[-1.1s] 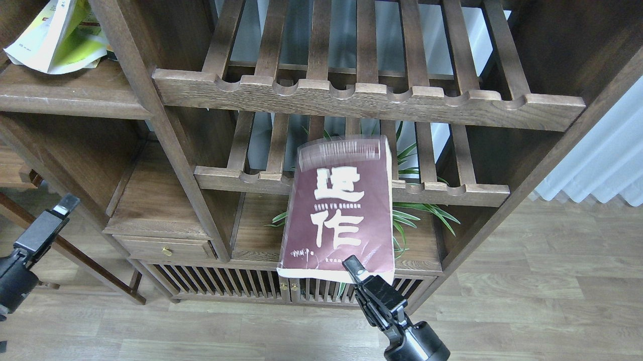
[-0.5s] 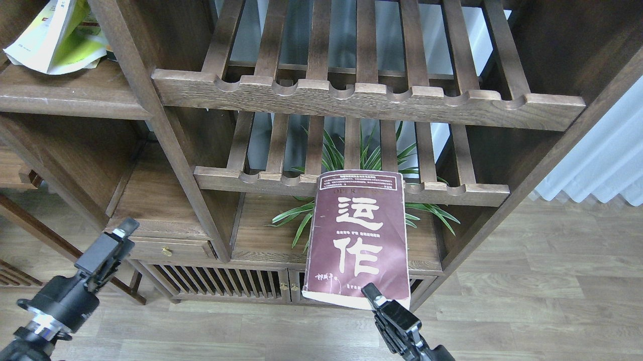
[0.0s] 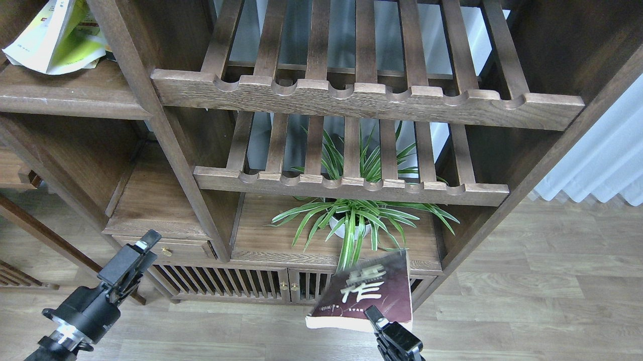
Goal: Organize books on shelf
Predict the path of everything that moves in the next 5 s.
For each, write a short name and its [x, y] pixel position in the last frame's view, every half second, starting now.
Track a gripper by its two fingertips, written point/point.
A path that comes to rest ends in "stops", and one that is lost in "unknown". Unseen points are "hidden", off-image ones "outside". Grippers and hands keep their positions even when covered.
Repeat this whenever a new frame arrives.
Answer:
maroon book with white Chinese characters: [365, 294] [323, 281] [287, 281] [288, 269] [254, 252] [167, 217] [40, 145] [10, 104] [2, 66] [5, 26] [12, 1]
robot's left gripper: [144, 228]/[183, 257] [192, 253]/[227, 283] [240, 262]/[271, 287] [275, 259]/[279, 262] [229, 250]/[232, 252] [119, 199]/[123, 202] [0, 134]/[7, 138] outside outside outside outside
robot's right gripper: [369, 308]/[367, 309] [323, 302]/[321, 303] [288, 304]/[286, 307] [289, 312]/[286, 315] [313, 305]/[278, 343] [320, 306]/[283, 346] stops

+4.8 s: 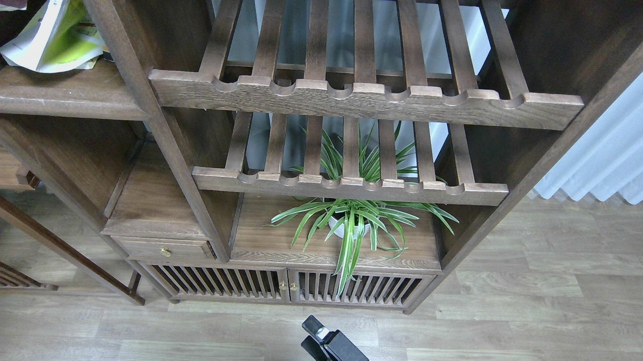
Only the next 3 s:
maroon book with white Chinese characters: [8, 0] [20, 2] [24, 10] [27, 25] stops
green and white book: [56, 35] [61, 35] [63, 36] [68, 37] stops
robot's left gripper: outside outside outside outside outside/[5, 11] [68, 85]/[92, 114] [115, 158]/[141, 184]
robot's right gripper: [321, 311]/[284, 349] [321, 312]/[284, 351] [321, 312]/[285, 351] [328, 307]/[291, 343] [335, 296]/[297, 330] [340, 286]/[302, 317] [337, 277]/[299, 308]

